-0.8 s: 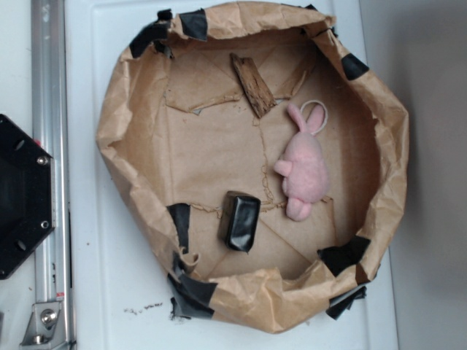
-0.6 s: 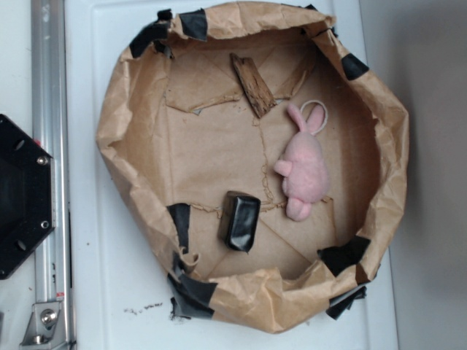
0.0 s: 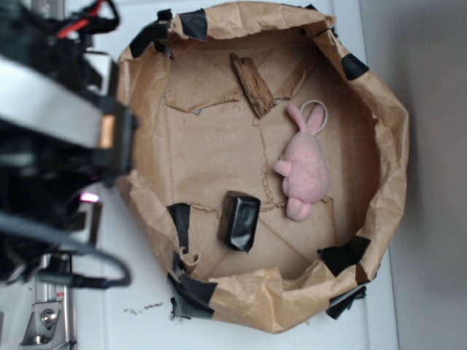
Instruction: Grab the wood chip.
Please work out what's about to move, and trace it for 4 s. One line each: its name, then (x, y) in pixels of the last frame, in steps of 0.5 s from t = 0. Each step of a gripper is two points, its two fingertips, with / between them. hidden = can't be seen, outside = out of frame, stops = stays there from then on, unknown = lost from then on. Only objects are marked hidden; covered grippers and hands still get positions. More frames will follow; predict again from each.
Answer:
black robot gripper: (77, 98)/(66, 201) (186, 77)/(178, 158) (229, 73)/(216, 142) (246, 61)/(228, 122) (251, 57)/(232, 114) (260, 56)/(241, 110) (270, 56)/(250, 108) (263, 62)/(246, 104) (248, 70)/(237, 96)

